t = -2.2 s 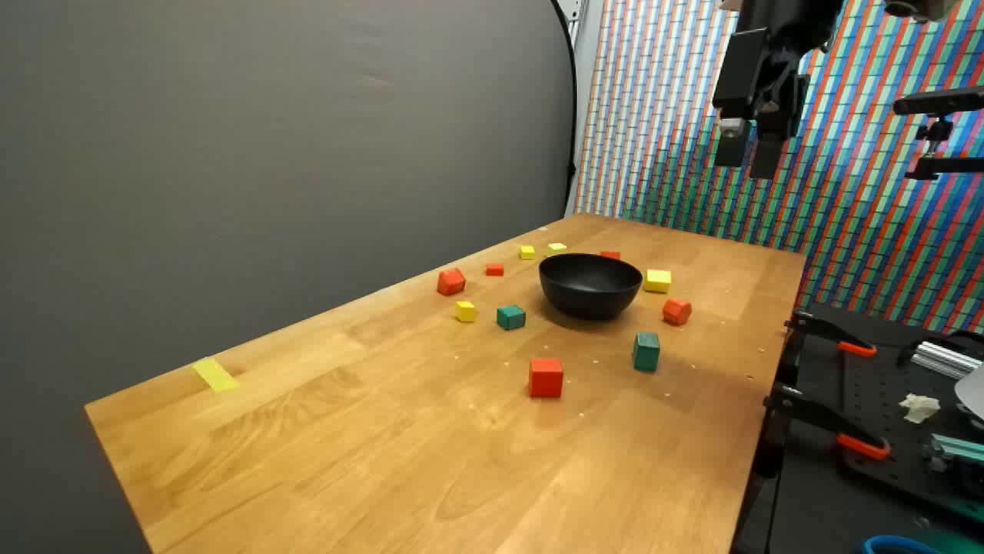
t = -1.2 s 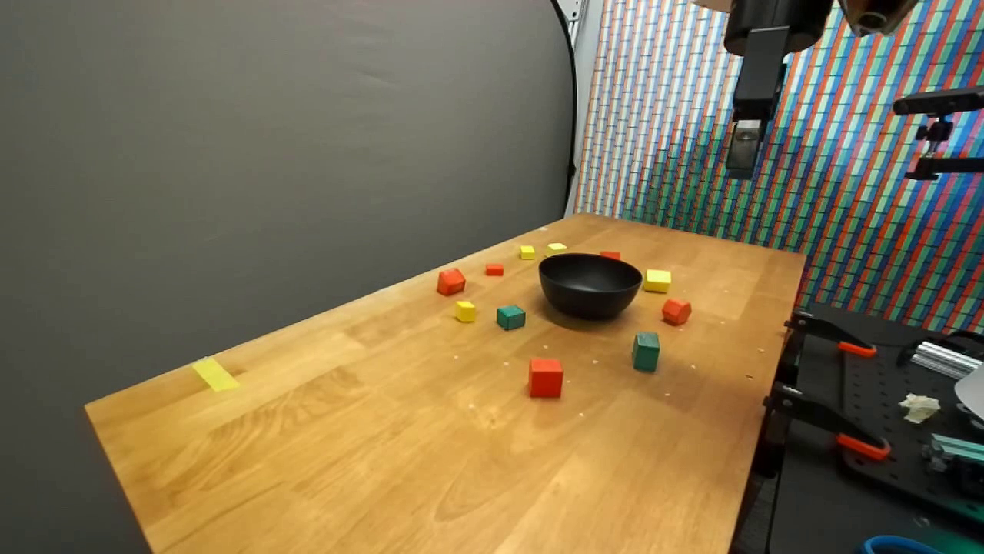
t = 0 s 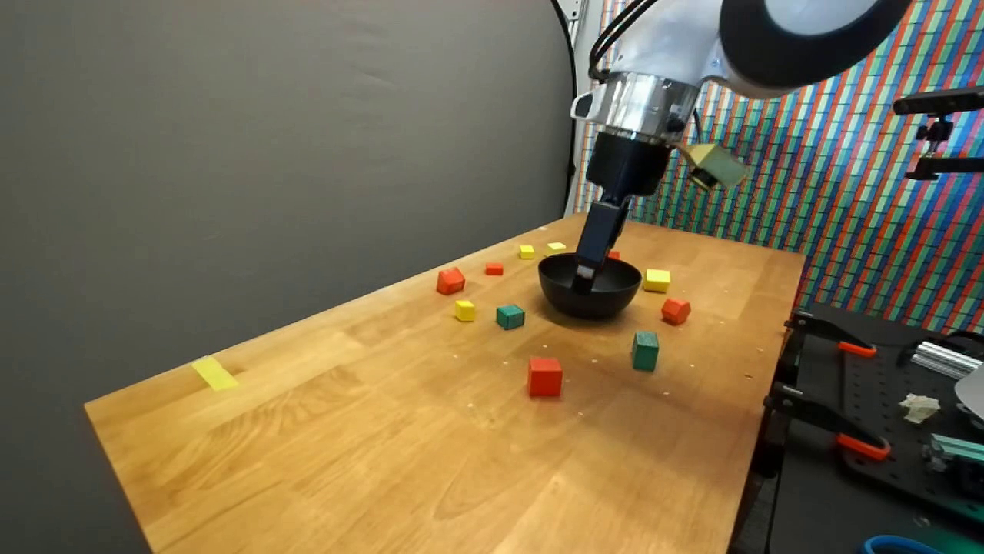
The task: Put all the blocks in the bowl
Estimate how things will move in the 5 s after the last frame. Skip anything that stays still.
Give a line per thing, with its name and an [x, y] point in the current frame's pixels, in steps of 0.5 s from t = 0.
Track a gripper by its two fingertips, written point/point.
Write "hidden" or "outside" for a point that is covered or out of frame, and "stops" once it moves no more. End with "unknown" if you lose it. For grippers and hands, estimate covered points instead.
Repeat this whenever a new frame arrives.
large red cube: [546, 377] [546, 377] [546, 377] [550, 332] [554, 286] [590, 225] [598, 255] [585, 292] stops
gripper: [592, 274]/[580, 296] [556, 326]/[546, 356] [550, 350]/[547, 386] [538, 362]/[535, 379] [551, 285]/[544, 290] [593, 198]/[584, 200] [616, 229]/[606, 232] [597, 227]/[570, 228] [549, 173]/[520, 176] [543, 190]/[517, 198] [503, 203]/[476, 217]

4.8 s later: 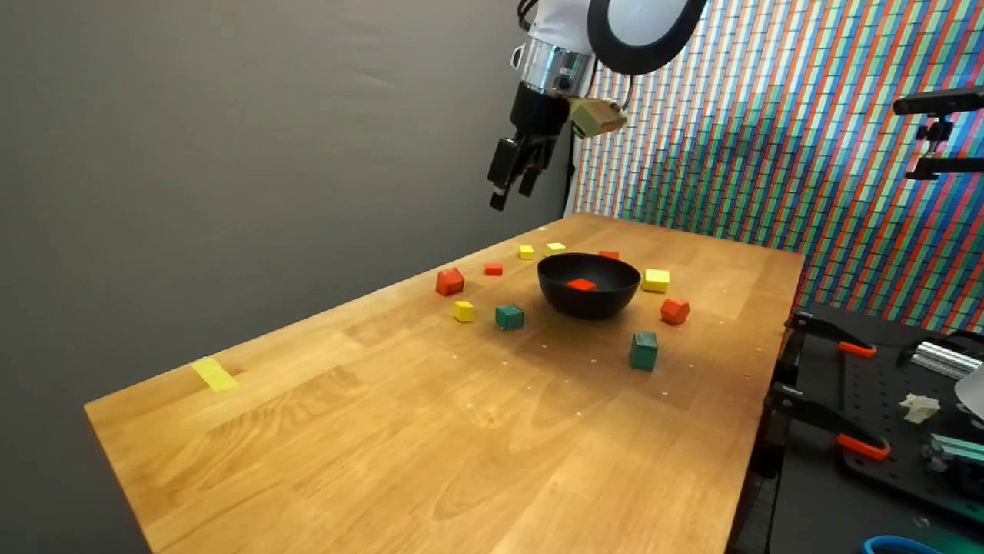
red cube: [450, 282] [450, 282] [450, 282] [452, 280] [452, 280] [452, 280] [452, 280] [452, 280] [451, 280] [450, 271] [474, 237]
gripper: [524, 195]/[499, 209] [478, 226]/[449, 241] [463, 256]/[433, 273] [460, 278]/[438, 288] [440, 256]/[437, 257] [458, 238]/[440, 241] [480, 258]/[442, 266] [482, 268]/[444, 275] [470, 279]/[437, 284] [464, 280]/[441, 284] [479, 230]/[456, 234]

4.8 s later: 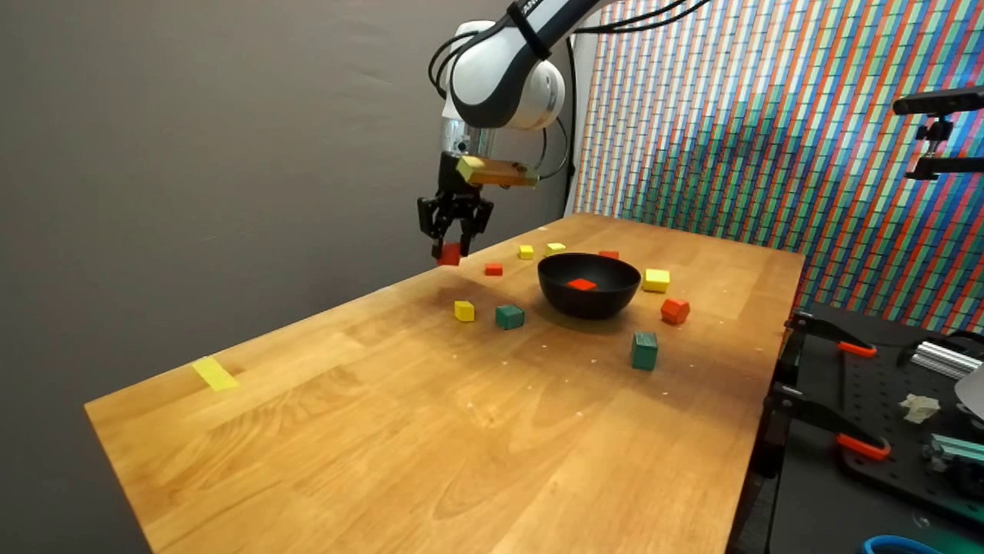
red cube: [449, 254] [513, 216] [597, 243] [595, 297] stops
gripper: [463, 256]/[439, 259] [526, 215]/[504, 220] [609, 245]/[589, 252] [618, 239]/[586, 244] [555, 208]/[530, 208] [549, 217]/[527, 222] [576, 240]/[548, 257] [566, 235]/[535, 252] [572, 247]/[543, 271] [534, 274]/[502, 299] [520, 308]/[488, 329]

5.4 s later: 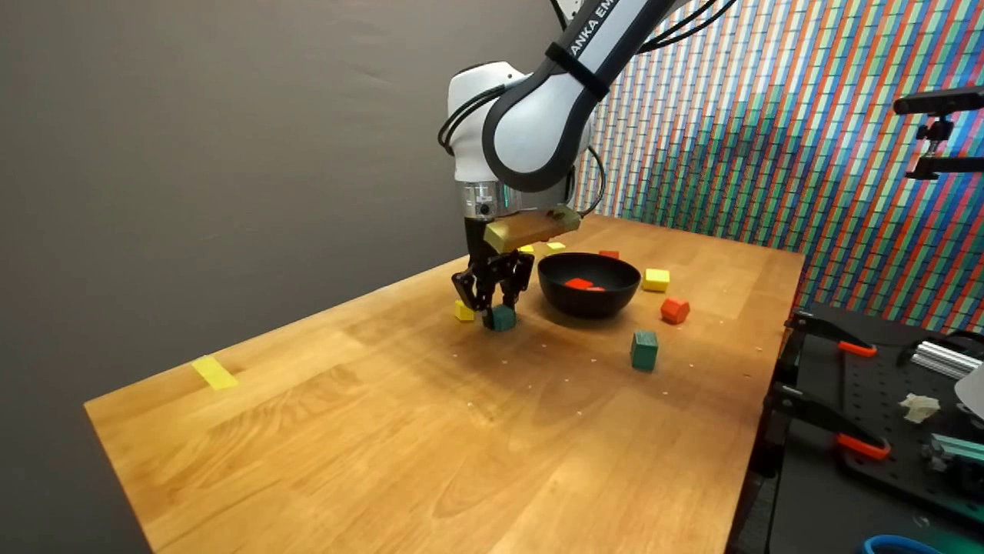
green block: [500, 317] [525, 260] [589, 242] hidden hidden hidden hidden hidden hidden hidden hidden
yellow cube: [464, 311] [464, 311] [464, 311] [464, 311] [464, 311] [464, 311] [464, 311] [469, 299] [510, 265] [578, 255] [600, 294]
gripper: [509, 319]/[491, 328] [531, 257]/[515, 265] [594, 241]/[579, 250] [599, 260]/[569, 277] [560, 233]/[521, 252] [496, 257]/[457, 275] [469, 301]/[442, 314] [467, 311]/[458, 316] [500, 255]/[491, 259] [590, 256]/[581, 260] [598, 263]/[577, 273]

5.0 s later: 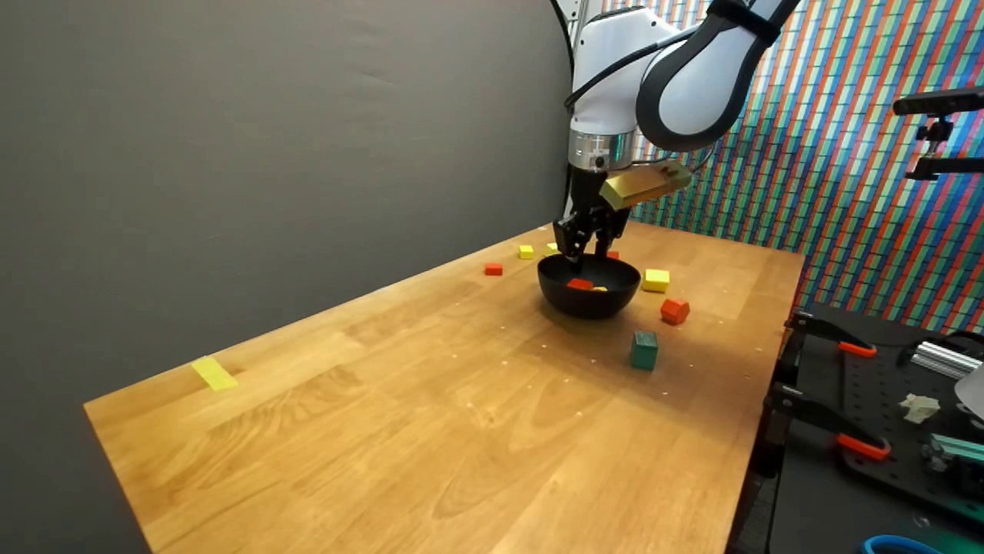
small flat red block: [494, 269] [494, 269] [494, 269] [494, 269] [493, 269] [494, 259] [524, 244] [578, 264] [594, 278] stops
gripper: [598, 263]/[577, 273] [564, 214]/[529, 231] [525, 231]/[492, 243] [504, 255]/[471, 266] [503, 267]/[479, 274] [498, 269]/[481, 273] [529, 239]/[511, 244] [597, 268]/[577, 275] [607, 248]/[571, 257] [595, 231]/[559, 239] [544, 222]/[507, 226]

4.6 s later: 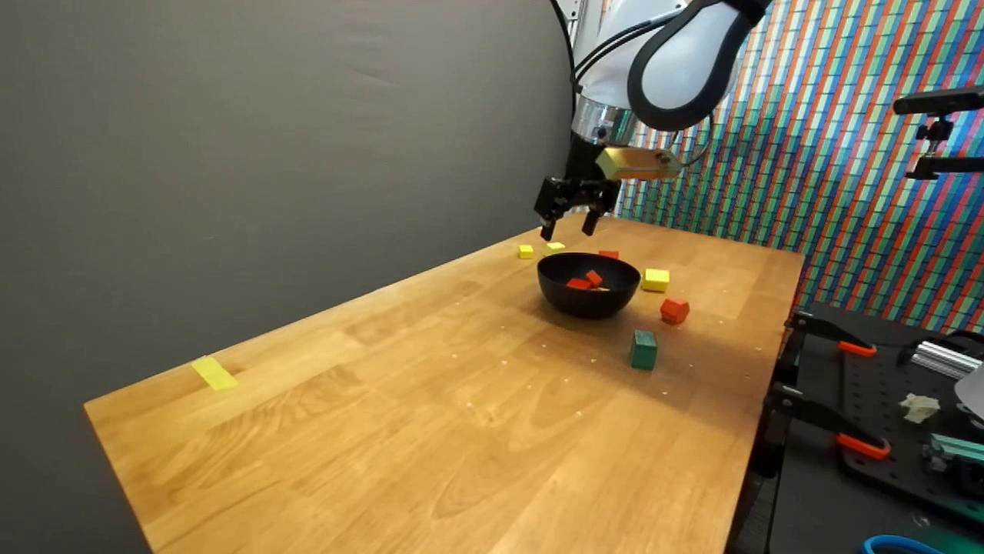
gripper: [585, 235]/[547, 240] [543, 219]/[507, 225] [546, 222]/[512, 231] [544, 239]/[510, 247] [536, 253]/[503, 261] [523, 254]/[505, 257] [530, 245]/[516, 246] [549, 221]/[535, 222] [615, 240]/[597, 243] [623, 224]/[576, 226] [624, 189]/[577, 193]

